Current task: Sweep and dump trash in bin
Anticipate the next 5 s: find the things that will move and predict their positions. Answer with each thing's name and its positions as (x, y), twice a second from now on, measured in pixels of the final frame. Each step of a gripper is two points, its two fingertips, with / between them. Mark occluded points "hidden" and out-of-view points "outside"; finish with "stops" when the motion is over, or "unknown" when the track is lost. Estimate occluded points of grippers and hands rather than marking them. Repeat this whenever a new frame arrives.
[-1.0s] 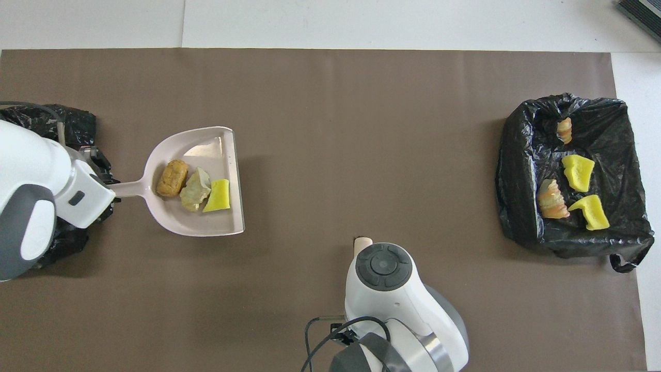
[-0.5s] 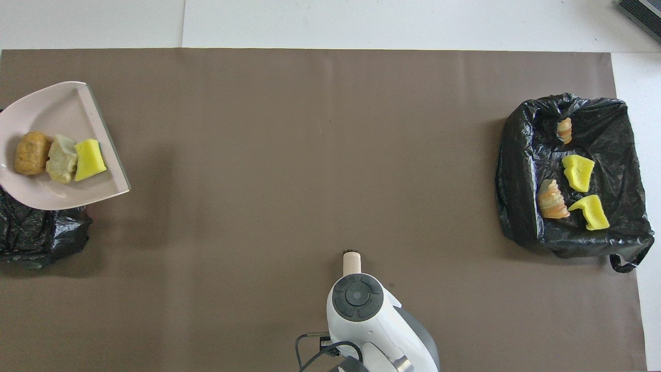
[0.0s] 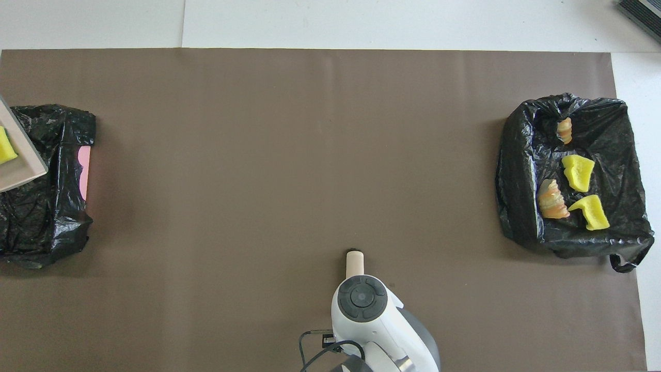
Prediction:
beige dustpan: (5, 150) hidden hidden hidden hidden hidden hidden (43, 117) (150, 124) (260, 136) (320, 158)
brown nugget: hidden hidden hidden hidden (3, 173) (9, 147) (9, 147) hidden hidden (9, 147) (9, 147)
yellow and green sponge piece: (3, 146) hidden hidden (3, 189) (31, 191) stops
robot's left gripper: outside outside outside outside outside outside outside outside (107, 179)/(93, 170) (253, 192)/(238, 189) (331, 209)/(318, 208)
robot's right gripper: (362, 351)/(351, 351) (371, 313)/(338, 313) (413, 243)/(371, 237) (477, 202)/(427, 193) (576, 199)/(516, 192) outside/(619, 192) outside/(598, 201) (648, 199)/(586, 194) (651, 182)/(591, 176) (634, 194)/(573, 190) (641, 194)/(580, 188)

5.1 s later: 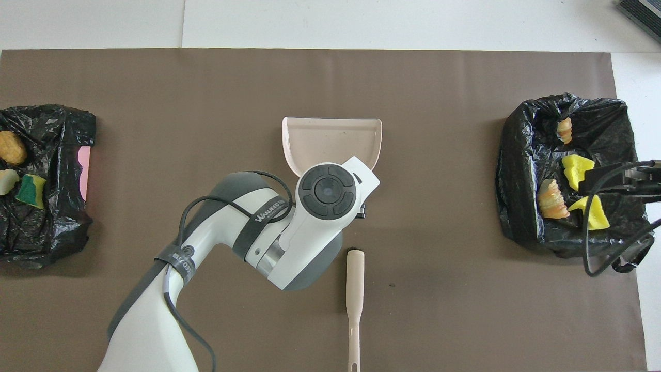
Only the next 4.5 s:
robot's left gripper: (339, 212)/(326, 212) (348, 203)/(332, 203) (352, 194)/(313, 194) (280, 176)/(236, 172) (177, 168)/(128, 156) (162, 172)/(114, 159) (142, 172)/(93, 158) (123, 172)/(73, 159) (117, 169)/(66, 157) (65, 176)/(5, 163)

